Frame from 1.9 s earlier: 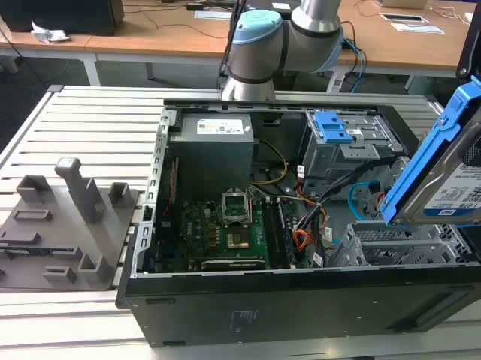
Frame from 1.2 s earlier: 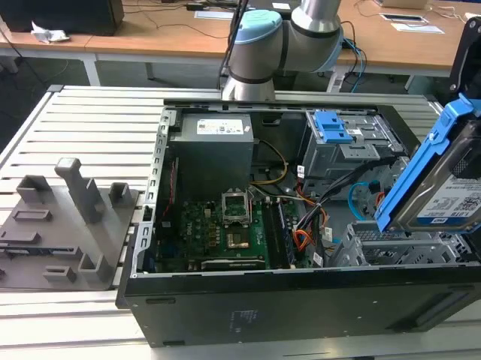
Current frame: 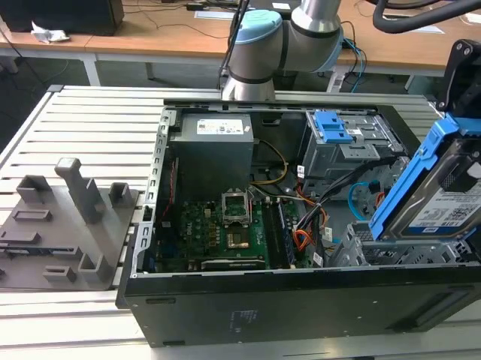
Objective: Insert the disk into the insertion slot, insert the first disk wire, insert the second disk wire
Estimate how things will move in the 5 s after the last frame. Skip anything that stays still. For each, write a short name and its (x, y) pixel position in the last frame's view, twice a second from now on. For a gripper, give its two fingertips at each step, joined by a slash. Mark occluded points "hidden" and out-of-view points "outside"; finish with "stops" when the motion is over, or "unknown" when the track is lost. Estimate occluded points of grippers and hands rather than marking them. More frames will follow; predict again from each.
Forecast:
hard disk in blue caddy: (453, 184) (451, 188) (449, 191) (446, 193) (442, 192) (439, 189) (437, 189) (435, 189) (433, 188) (431, 188) (428, 187)
gripper: (437, 164)/(452, 185) (435, 167)/(450, 187) (433, 170)/(447, 191) (430, 174)/(444, 195) (427, 175)/(441, 195) (421, 169)/(434, 189) (420, 169)/(433, 188) (418, 172)/(431, 191) (416, 174)/(428, 193) (415, 177)/(427, 196) (411, 175)/(423, 194)

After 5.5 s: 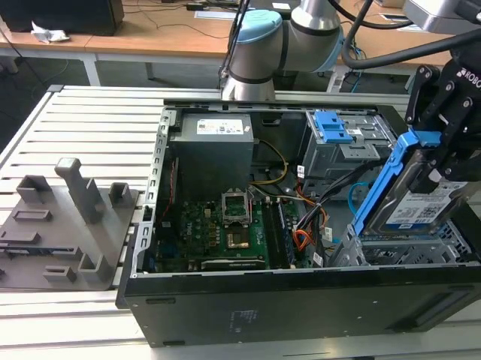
hard disk in blue caddy: (426, 187) (427, 188) (424, 191) (421, 195) (416, 200) (415, 201) (406, 215) (385, 247) (381, 254) stops
gripper: (408, 170)/(419, 188) (409, 171)/(420, 188) (406, 175)/(417, 193) (404, 179)/(414, 197) (400, 184)/(411, 202) (399, 187)/(409, 204) (398, 186)/(409, 205) (397, 184)/(410, 207) (399, 189)/(407, 203) (403, 196)/(403, 196) (403, 196)/(403, 196)

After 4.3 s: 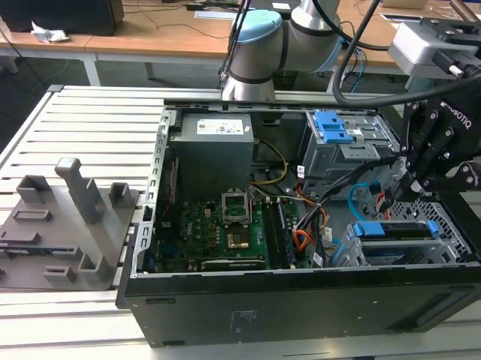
gripper: (403, 195)/(403, 196) (403, 196)/(403, 196) (405, 196)/(405, 196) (409, 199)/(410, 199) (404, 207)/(404, 207) (404, 214)/(404, 215) (403, 216)/(404, 216) (403, 216)/(404, 216) (403, 216)/(404, 216) (408, 210)/(408, 211) (408, 210)/(408, 211)

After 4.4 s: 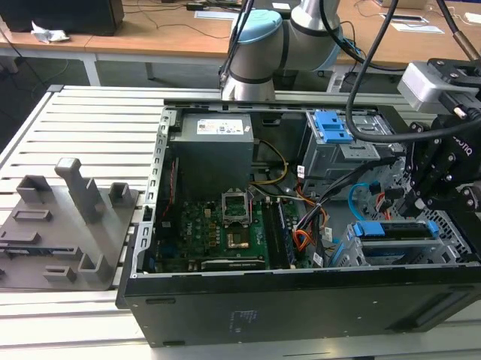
gripper: (408, 210)/(408, 211) (408, 210)/(408, 211) (404, 204)/(411, 217) (397, 190)/(406, 206) (390, 177)/(398, 191) (389, 180)/(397, 194) (388, 182)/(396, 196) (391, 187)/(393, 191) (391, 187)/(393, 191) (395, 187)/(397, 191) (396, 190)/(398, 193)

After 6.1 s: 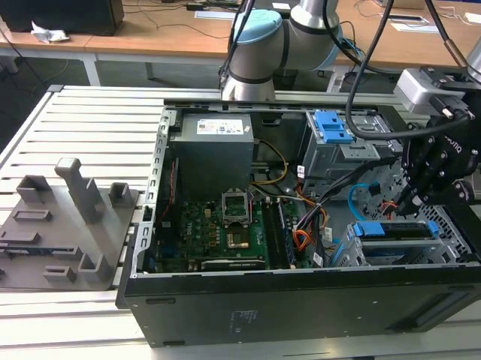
gripper: (404, 204)/(406, 208) (405, 208)/(407, 212) (409, 214)/(411, 218) (410, 214)/(412, 218) (411, 215)/(413, 219) (411, 217)/(413, 221) (410, 219)/(412, 223) (410, 219)/(412, 223) (408, 215)/(415, 227) (413, 208)/(420, 220) (422, 197)/(429, 210)

